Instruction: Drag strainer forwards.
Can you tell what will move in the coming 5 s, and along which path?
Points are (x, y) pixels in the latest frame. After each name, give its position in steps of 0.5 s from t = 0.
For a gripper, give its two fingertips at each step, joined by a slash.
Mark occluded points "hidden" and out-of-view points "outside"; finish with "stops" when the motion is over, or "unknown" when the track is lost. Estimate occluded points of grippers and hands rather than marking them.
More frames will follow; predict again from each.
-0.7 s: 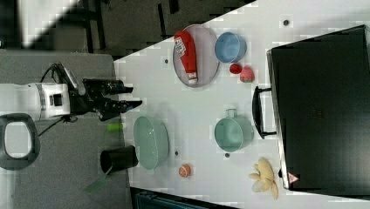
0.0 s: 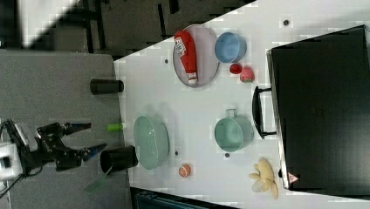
green oval strainer: (151, 143) (151, 143) (151, 143) (151, 142) (151, 141) (150, 141) (149, 133) (147, 121) (144, 110) (142, 100) (142, 95)
black robot gripper: (91, 125)/(106, 145) (107, 126)/(116, 146) (123, 128)/(127, 148) (134, 127)/(135, 146) (141, 124)/(143, 143) (148, 122)/(151, 140) (149, 113)/(153, 131) (146, 100)/(150, 118) (143, 88)/(147, 105) (141, 78)/(145, 96) (138, 71)/(141, 89)

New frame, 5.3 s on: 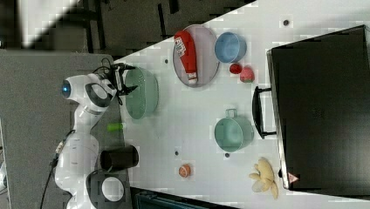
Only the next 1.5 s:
black robot gripper: (136, 68)/(138, 86) (121, 60)/(124, 82) (130, 57)/(137, 75) (136, 55)/(147, 70)

